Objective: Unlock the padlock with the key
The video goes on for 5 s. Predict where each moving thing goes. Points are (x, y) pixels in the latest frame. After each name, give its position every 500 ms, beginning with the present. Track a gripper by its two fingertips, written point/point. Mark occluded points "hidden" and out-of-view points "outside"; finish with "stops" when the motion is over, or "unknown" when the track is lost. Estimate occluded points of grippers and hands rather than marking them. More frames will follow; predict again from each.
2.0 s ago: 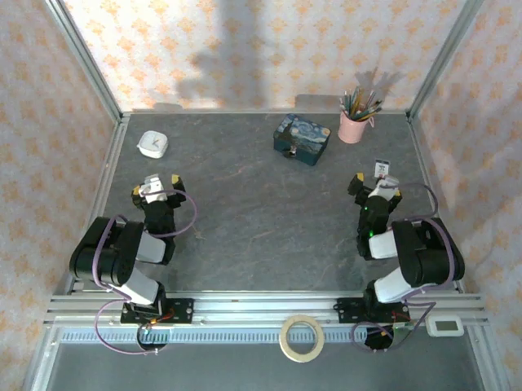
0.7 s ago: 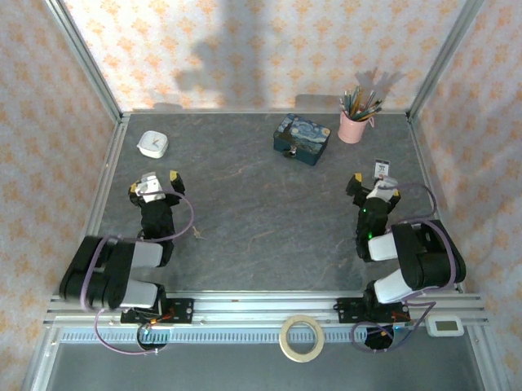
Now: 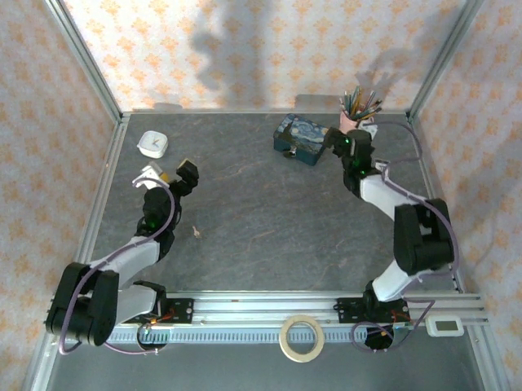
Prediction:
blue painted tin box: (301, 139) (301, 139) (274, 144) (268, 153) (262, 161) (262, 164) (264, 162) (268, 165) (267, 164) stops
small black padlock: (289, 153) (289, 153) (268, 162) (264, 171) (259, 180) hidden hidden hidden hidden hidden hidden
robot's left gripper: (166, 173)/(186, 160) (185, 180)/(202, 167) (183, 182)/(200, 170) (198, 188)/(215, 177) (203, 181)/(220, 169) (199, 181)/(215, 167) (187, 185)/(204, 171) (185, 187)/(203, 172) stops
robot's right gripper: (335, 132)/(359, 143) (309, 136)/(327, 146) (285, 141)/(299, 143) (267, 158)/(285, 156) (280, 172)/(302, 174) (253, 193)/(274, 195) (253, 182)/(270, 186) (265, 184)/(277, 184) (266, 188)/(284, 187) (262, 181)/(277, 182) (263, 181)/(274, 181)

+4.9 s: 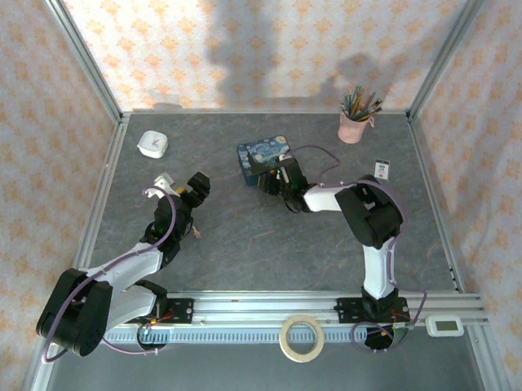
small silver keys on a ring: (197, 233) (197, 233) hidden hidden hidden hidden (232, 227) hidden hidden hidden (246, 204)
robot's left gripper: (183, 187)/(200, 173) (181, 187)/(199, 173) (181, 186)/(200, 172) (179, 202)/(201, 188) (192, 233)/(206, 225) (219, 230)/(225, 228) (209, 206)/(220, 197) (187, 197)/(196, 185) (189, 199)/(198, 188) (190, 199)/(199, 188) (216, 201)/(224, 190)
robot's right gripper: (263, 180)/(275, 181) (266, 186)/(275, 184) (273, 183)/(293, 179) (255, 183)/(280, 182) (252, 183)/(277, 182) (256, 180)/(280, 179) (246, 199)/(266, 195) (224, 223)/(240, 218) (231, 226)/(240, 223) (246, 219)/(246, 219) (255, 206)/(255, 206)

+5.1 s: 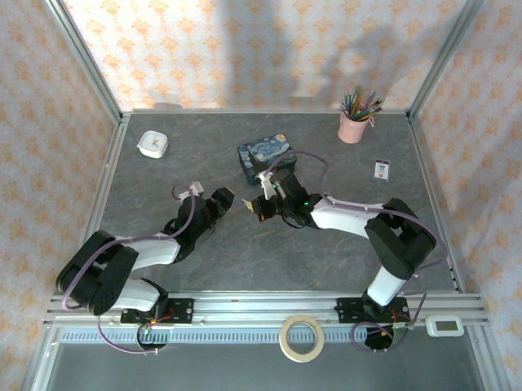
small silver keys on a ring: (246, 204) (246, 204) (246, 203) (246, 202) (248, 199) (249, 198) (248, 199) (254, 191) (255, 180) (255, 177) (260, 178)
robot's left gripper: (223, 201)/(231, 191) (236, 193)/(242, 186) (239, 192)/(245, 186) (242, 192)/(245, 190) (243, 186)/(243, 186) (248, 186)/(248, 186) (230, 189)/(239, 181) (240, 188)/(243, 184) (253, 198)/(255, 195) (258, 189)/(259, 188) (260, 191)/(260, 191)
robot's right gripper: (253, 204)/(253, 204) (252, 205)/(252, 205) (251, 204)/(251, 204) (249, 202)/(249, 202) (257, 189)/(264, 187) (249, 201)/(253, 199) (253, 203)/(253, 203) (256, 192)/(256, 192) (257, 179)/(257, 179) (257, 178)/(257, 178) (264, 168)/(276, 174)

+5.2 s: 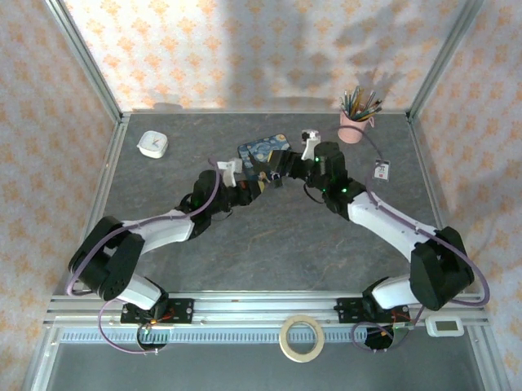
small silver keys on a ring: (264, 178) (267, 193) (267, 201) (266, 201) (265, 202) (267, 202) (265, 197) (259, 188) (258, 187) hidden hidden
robot's left gripper: (263, 185)/(263, 185) (267, 203)/(267, 203) (263, 202)/(263, 202) (258, 202)/(258, 202) (260, 203)/(260, 203) (257, 201)/(260, 202) (241, 193)/(250, 185) (248, 181)/(250, 169) (250, 178)/(250, 171) (250, 175)/(250, 174) (249, 174)/(249, 174)
robot's right gripper: (271, 154)/(287, 156) (266, 179)/(273, 176) (272, 195)/(279, 193) (274, 189)/(281, 187) (266, 202)/(270, 200) (268, 200)/(268, 200) (268, 192)/(268, 192) (262, 182)/(262, 182) (258, 184)/(258, 184) (256, 186)/(256, 186) (253, 191)/(260, 183)

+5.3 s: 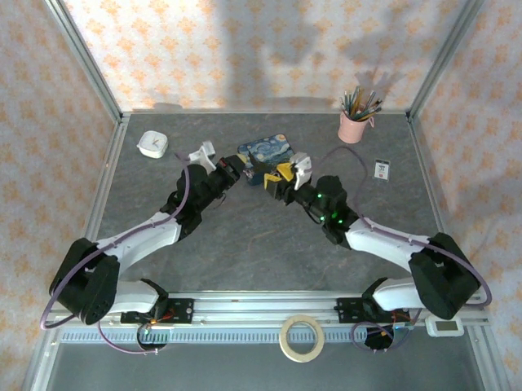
robot's left gripper: (244, 157)/(244, 157) (248, 151)/(248, 151) (249, 159)/(249, 159) (251, 159)/(251, 159) (253, 160)/(253, 160) (253, 159)/(253, 159) (234, 152)/(246, 151) (242, 160)/(252, 153) (248, 174)/(248, 163) (256, 170)/(253, 160) (256, 168)/(254, 161)
robot's right gripper: (266, 176)/(277, 168) (255, 170)/(260, 165) (251, 176)/(252, 174) (249, 183)/(250, 180) (251, 181)/(252, 176) (246, 185)/(247, 184) (256, 174)/(256, 174) stops

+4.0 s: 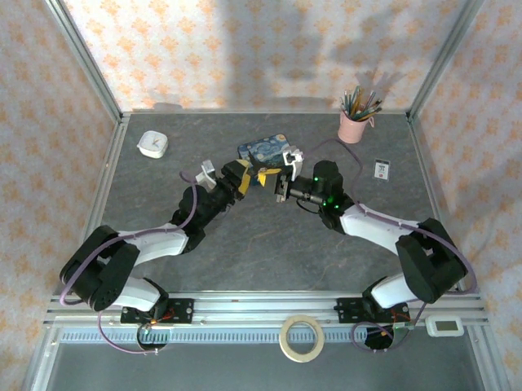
small silver keys on a ring: (259, 172) (259, 173) (259, 173) (258, 176) (261, 165) (259, 160) hidden hidden hidden hidden hidden
robot's left gripper: (248, 175)/(247, 163) (256, 170)/(253, 160) (256, 168)/(254, 161) (256, 164)/(256, 164) (257, 146)/(257, 146) (254, 153)/(254, 153) (238, 138)/(238, 138) (239, 147)/(239, 147) (259, 149)/(259, 149) (267, 150)/(267, 150) (248, 149)/(262, 146)
robot's right gripper: (260, 175)/(260, 175) (258, 176)/(258, 176) (257, 177)/(257, 177) (257, 181)/(258, 180) (264, 178)/(270, 172) (265, 168)/(268, 163) (264, 166)/(266, 162) (262, 167)/(264, 165) stops

